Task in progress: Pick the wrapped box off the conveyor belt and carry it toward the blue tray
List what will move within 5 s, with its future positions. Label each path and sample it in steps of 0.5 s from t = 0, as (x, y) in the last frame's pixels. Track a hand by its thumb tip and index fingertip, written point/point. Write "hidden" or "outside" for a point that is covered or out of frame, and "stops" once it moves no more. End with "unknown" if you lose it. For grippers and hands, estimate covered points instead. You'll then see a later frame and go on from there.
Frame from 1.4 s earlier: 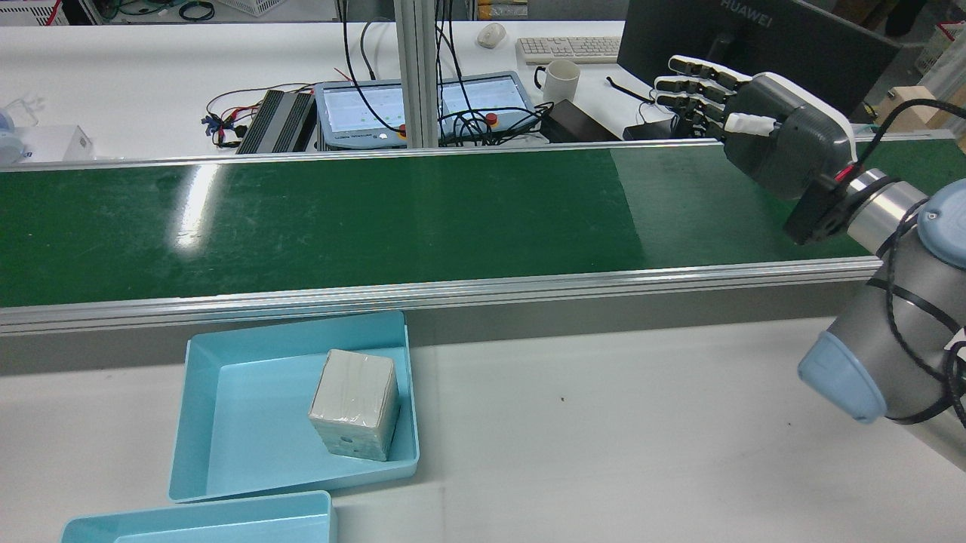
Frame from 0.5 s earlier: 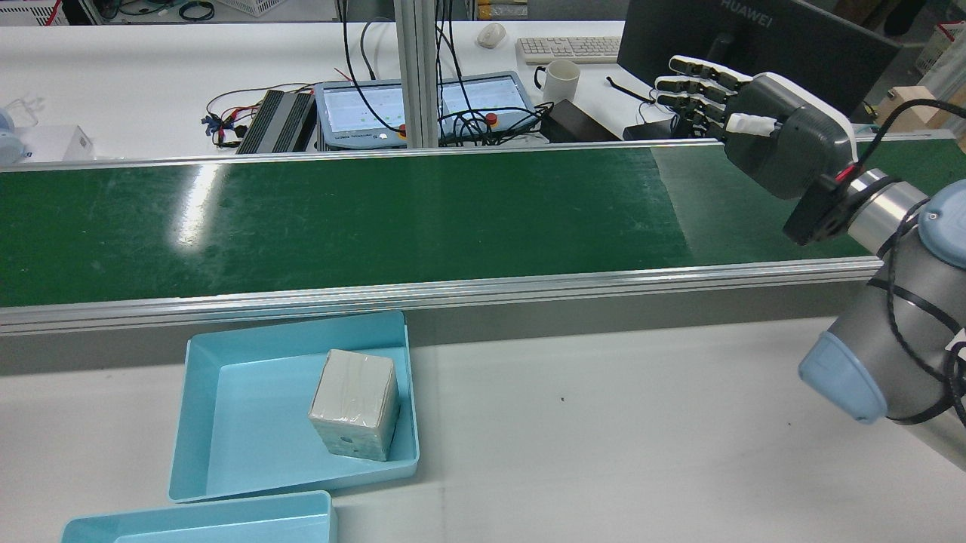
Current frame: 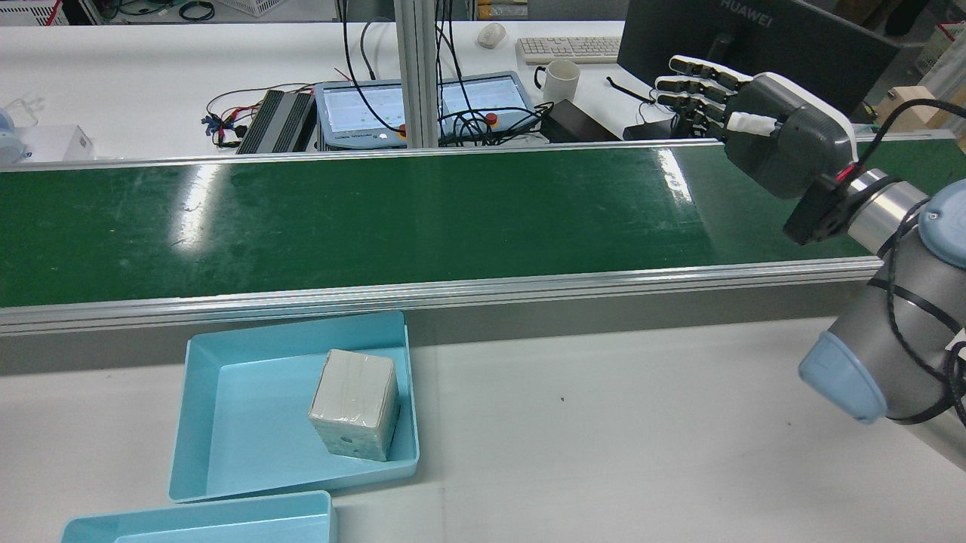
tall plastic-wrapped white box: hidden hidden hidden (2, 220) (10, 219) (20, 207) (35, 199) (54, 195) (74, 192) (101, 190) (132, 189)
five-fingered robot hand: (729, 122)/(670, 62) (730, 121)/(671, 62) (731, 120)/(671, 62) (731, 119)/(671, 62) (725, 121)/(666, 62) (672, 129)/(619, 75) (592, 146)/(557, 66) (555, 157)/(537, 69) (527, 166)/(525, 77) stops

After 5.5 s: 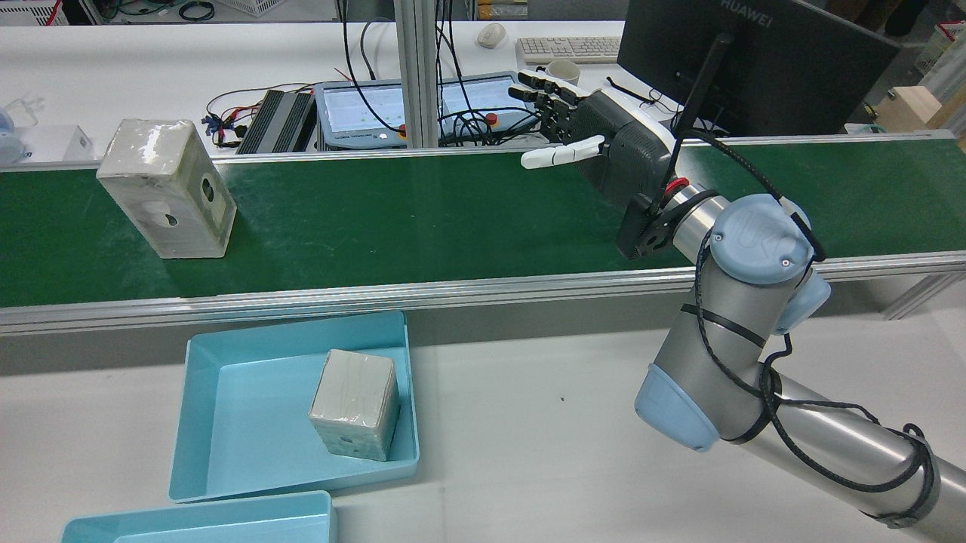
tall plastic-wrapped white box: (168, 187) (199, 186) (230, 185) (260, 184) (289, 183) (320, 182) (350, 181) (381, 179) (410, 178) (442, 177) (462, 178)
five-fingered robot hand: (522, 160)/(519, 77) (525, 162)/(519, 77) (524, 163)/(519, 78) (523, 164)/(518, 80) (523, 164)/(518, 81) (517, 175)/(512, 92) (510, 190)/(504, 107) (502, 199)/(496, 116) (489, 202)/(482, 119) (460, 204)/(468, 119) (456, 204)/(476, 119)

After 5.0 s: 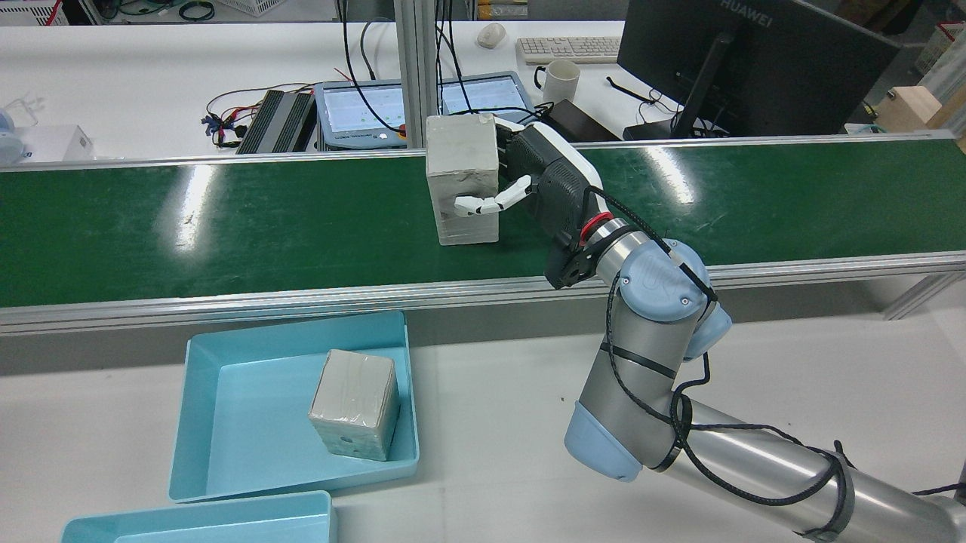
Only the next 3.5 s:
tall plastic-wrapped white box: (463, 178) (469, 172) (415, 232) (320, 260) (267, 260) (249, 256) (254, 273) (254, 388)
five-fingered robot hand: (456, 204)/(477, 119) (462, 177)/(486, 99) (406, 192)/(426, 142) (307, 225)/(335, 168) (270, 244)/(276, 174) (263, 317)/(272, 161) (242, 341)/(239, 164) (219, 371)/(210, 198)

